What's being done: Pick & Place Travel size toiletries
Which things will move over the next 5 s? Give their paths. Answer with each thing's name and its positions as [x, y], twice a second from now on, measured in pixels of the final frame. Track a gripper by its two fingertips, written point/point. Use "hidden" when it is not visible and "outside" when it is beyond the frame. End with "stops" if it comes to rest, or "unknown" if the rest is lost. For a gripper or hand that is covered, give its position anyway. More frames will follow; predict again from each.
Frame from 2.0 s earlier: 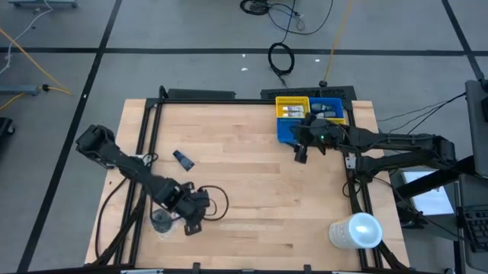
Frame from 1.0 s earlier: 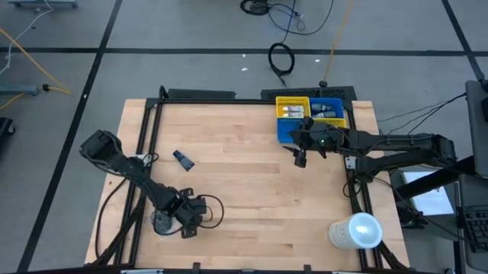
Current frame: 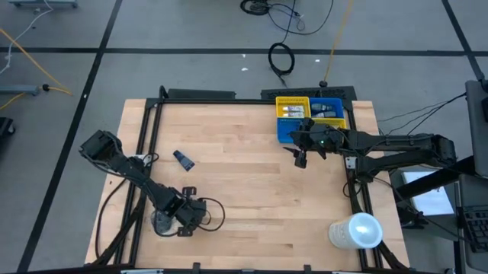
small white toiletry tube: [181, 218] hidden hidden hidden hidden [268, 160] [267, 160] [266, 162] [267, 162] [267, 148] [277, 121]
robot's left gripper: [192, 213]/[192, 218] [203, 208]/[202, 210] [232, 181]/[232, 183] [268, 167]/[268, 170] [274, 162]/[273, 165] [272, 159]/[271, 162] [270, 162]/[269, 164] [270, 163]/[269, 166] [273, 156]/[269, 165] [266, 140]/[260, 155] [250, 147]/[248, 158]
robot's right gripper: [283, 146]/[286, 135] [283, 146]/[286, 135] [283, 146]/[286, 134] [281, 148]/[283, 136] [276, 158]/[273, 144] [281, 165]/[275, 151] [273, 167]/[267, 153] [271, 164]/[270, 163] [270, 164]/[270, 164] [271, 157]/[271, 157] [285, 124]/[285, 124]

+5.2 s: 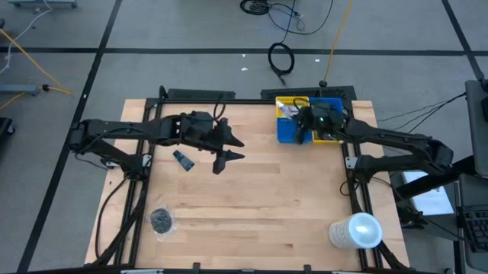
dark round item in clear wrapper: [162, 221] [162, 221] [162, 221] [162, 221] [162, 221] [162, 221] [162, 221] [162, 221] [161, 222] [168, 220] [184, 199]
robot's left gripper: [246, 146]/[245, 156] [230, 148]/[232, 157] [213, 159]/[216, 168] [207, 167]/[211, 176] [197, 175]/[203, 182] [175, 191]/[183, 196] [161, 201]/[169, 206] [158, 204]/[166, 209] [160, 207]/[165, 211] [168, 207]/[169, 207] [193, 189]/[193, 189]
robot's right gripper: [291, 116]/[291, 116] [298, 109]/[298, 109] [301, 108]/[301, 108] [300, 107]/[302, 104] [291, 110]/[296, 101] [283, 113]/[288, 103] [276, 116]/[280, 105] [273, 118]/[278, 108] stops

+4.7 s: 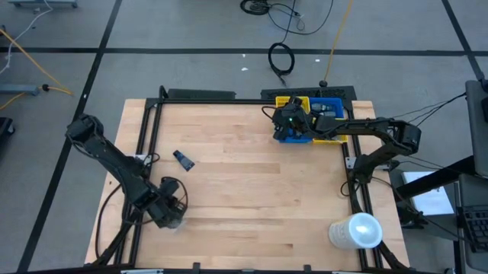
dark round item in clear wrapper: [172, 219] [192, 186] [211, 153] [223, 140] [232, 133] [240, 134] [243, 135] [249, 133] [277, 129] [306, 131] [324, 128]
robot's left gripper: [175, 203]/[175, 203] [201, 175]/[201, 175] [208, 142]/[208, 142] [218, 125]/[218, 125] [235, 121]/[235, 121] [241, 123]/[241, 123] [242, 123]/[242, 123] [240, 122]/[244, 126] [238, 129]/[245, 137] stops
robot's right gripper: [273, 118]/[278, 108] [266, 120]/[271, 110] [253, 136]/[257, 125] [245, 145]/[248, 133] [243, 144]/[246, 132] [243, 142]/[247, 131] [246, 137]/[246, 136] [249, 136]/[250, 135] [284, 129]/[285, 128] [317, 128]/[317, 127] [334, 129]/[334, 128]

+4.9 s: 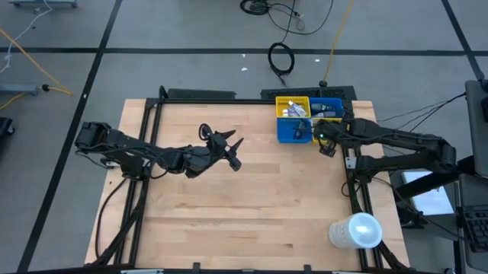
robot's left gripper: [238, 131]/[244, 138] [238, 131]/[244, 138] [238, 131]/[244, 138] [238, 131]/[244, 138] [236, 131]/[243, 139] [220, 124]/[228, 129] [198, 136]/[206, 138] [178, 148]/[187, 148] [173, 158]/[181, 156] stops
robot's right gripper: [331, 129]/[332, 128] [341, 127]/[342, 126] [343, 130]/[343, 129] [337, 131]/[341, 123] [329, 130]/[335, 117] [325, 128]/[332, 115] [304, 132]/[311, 120] [294, 136]/[301, 123] stops

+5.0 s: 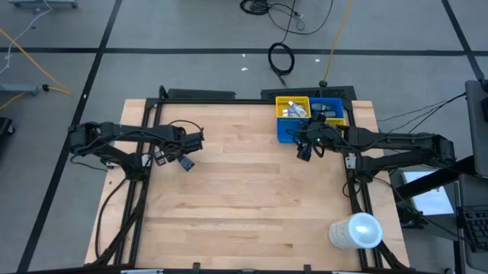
dark blue toiletry tube: [184, 161] [183, 161] [182, 161] [181, 160] [185, 160] [211, 155] [233, 147] [245, 147] [262, 148] [269, 148] [269, 148]
robot's left gripper: [174, 156]/[182, 153] [175, 159]/[183, 156] [175, 160]/[183, 157] [177, 158]/[184, 155] [180, 157]/[183, 156] [208, 151]/[211, 151] [239, 142]/[241, 143] [249, 142]/[250, 145] [266, 145]/[266, 149] [273, 145]/[274, 149] [273, 144]/[273, 147]
robot's right gripper: [293, 139]/[299, 125] [294, 139]/[299, 126] [294, 139]/[299, 126] [294, 139]/[299, 126] [294, 139]/[299, 126] [294, 139]/[299, 126] [289, 143]/[294, 129] [274, 144]/[277, 129] [266, 145]/[267, 131] [264, 145]/[264, 134] [264, 145]/[264, 139]

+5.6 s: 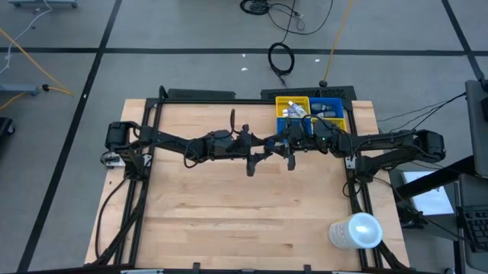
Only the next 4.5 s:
dark blue toiletry tube: [269, 148] [274, 140] [289, 126] [294, 130] [292, 135] stops
robot's left gripper: [272, 144]/[273, 153] [265, 144]/[267, 158] [246, 149]/[250, 162] [241, 152]/[245, 164] [241, 152]/[245, 164] [237, 147]/[242, 159] [219, 144]/[223, 157] [201, 145]/[204, 158] [193, 144]/[197, 156] [191, 147]/[194, 159]
robot's right gripper: [264, 145]/[264, 140] [269, 137]/[270, 131] [280, 121]/[283, 116] [293, 118]/[297, 114] [292, 124]/[301, 113] [288, 125]/[298, 113] [292, 154]/[296, 138] [295, 156]/[300, 141] [301, 155]/[306, 140] [306, 154]/[310, 140]

